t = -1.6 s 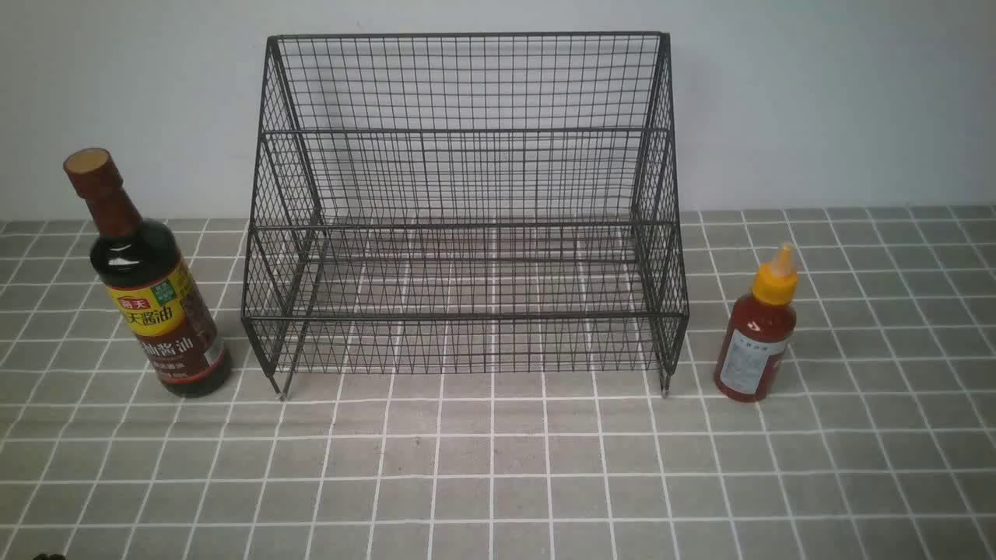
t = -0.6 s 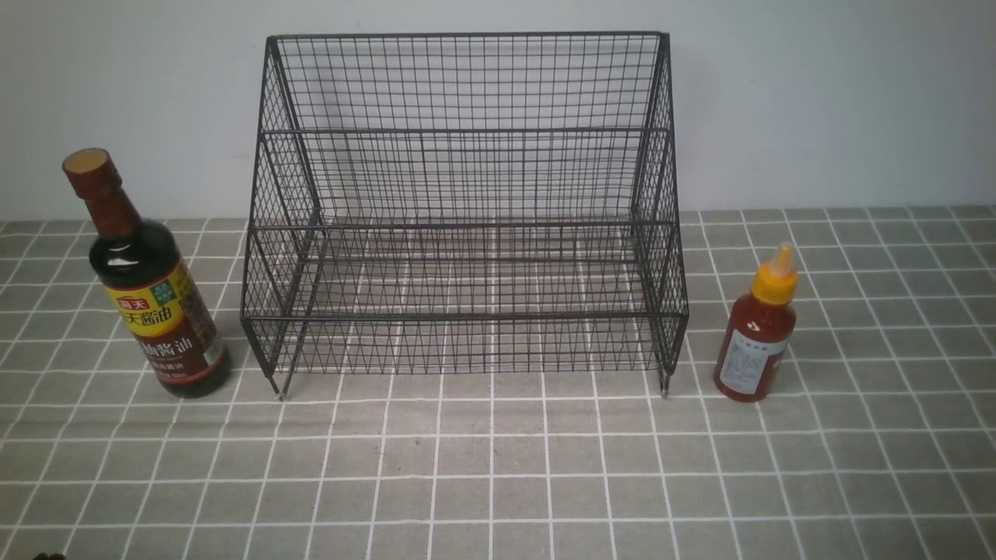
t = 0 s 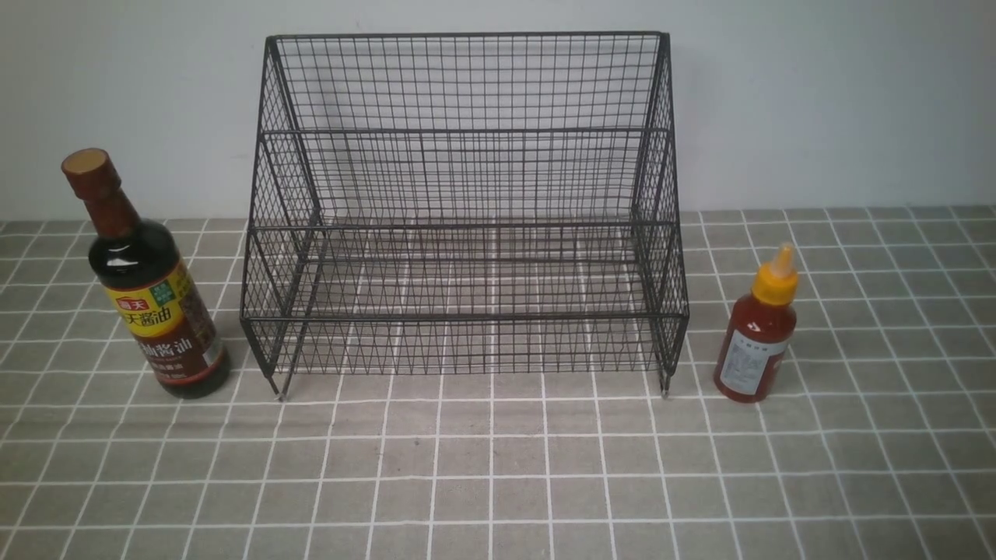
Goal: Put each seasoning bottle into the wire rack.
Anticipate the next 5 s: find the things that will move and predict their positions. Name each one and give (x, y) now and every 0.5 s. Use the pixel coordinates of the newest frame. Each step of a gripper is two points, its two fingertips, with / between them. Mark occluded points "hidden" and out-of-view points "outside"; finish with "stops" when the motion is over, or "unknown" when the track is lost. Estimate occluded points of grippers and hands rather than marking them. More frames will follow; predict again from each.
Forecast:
dark soy sauce bottle: (151, 286) (151, 286) (151, 286) (151, 286) (138, 258) (119, 129) (221, 74) (279, 79) (289, 102) (304, 134) (315, 167)
robot's left gripper: outside outside outside/(25, 98) outside/(88, 130) (61, 166)/(99, 158) outside outside outside outside outside (284, 22)/(319, 25)

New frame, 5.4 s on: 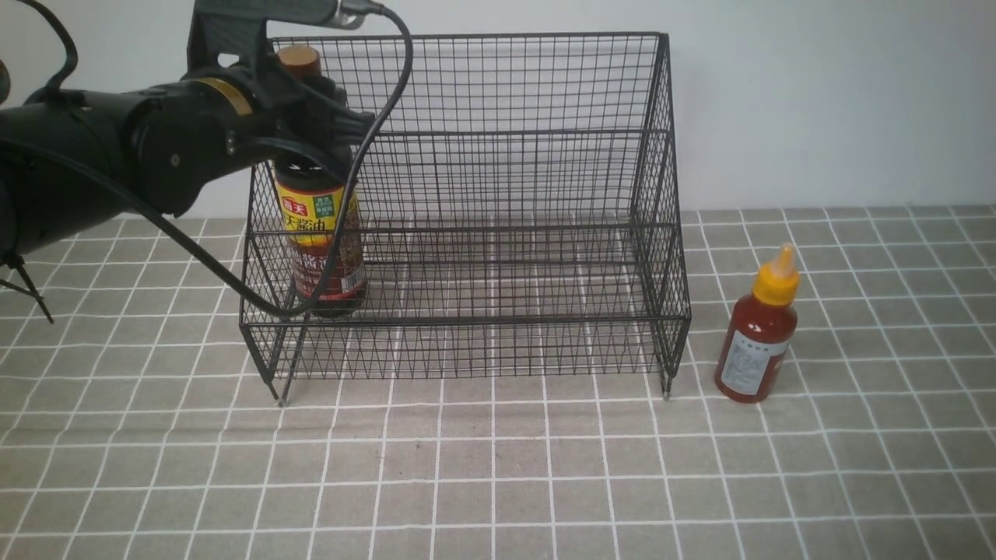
robot's left gripper: (290, 47)/(325, 49) (259, 40)/(314, 43) (109, 34)/(116, 34) outside outside outside outside stops
robot's right gripper: outside outside outside outside outside outside outside outside outside outside (986, 311)/(993, 311)

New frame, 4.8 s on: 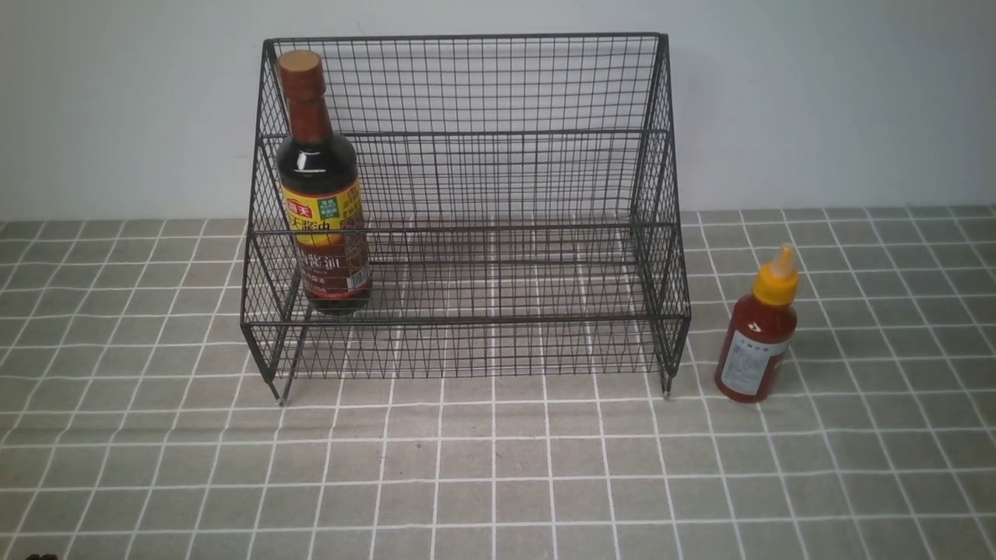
red sauce bottle with yellow cap: (758, 331) (758, 331) (758, 331) (772, 303) (744, 230) (651, 215) (612, 281) (612, 290) stops
robot's right gripper: outside (862, 258)/(903, 253) (750, 266)/(818, 255) (754, 294)/(787, 287) (804, 136)/(843, 127) (619, 159)/(652, 145) (595, 248)/(624, 235) (589, 248)/(636, 225) outside outside outside

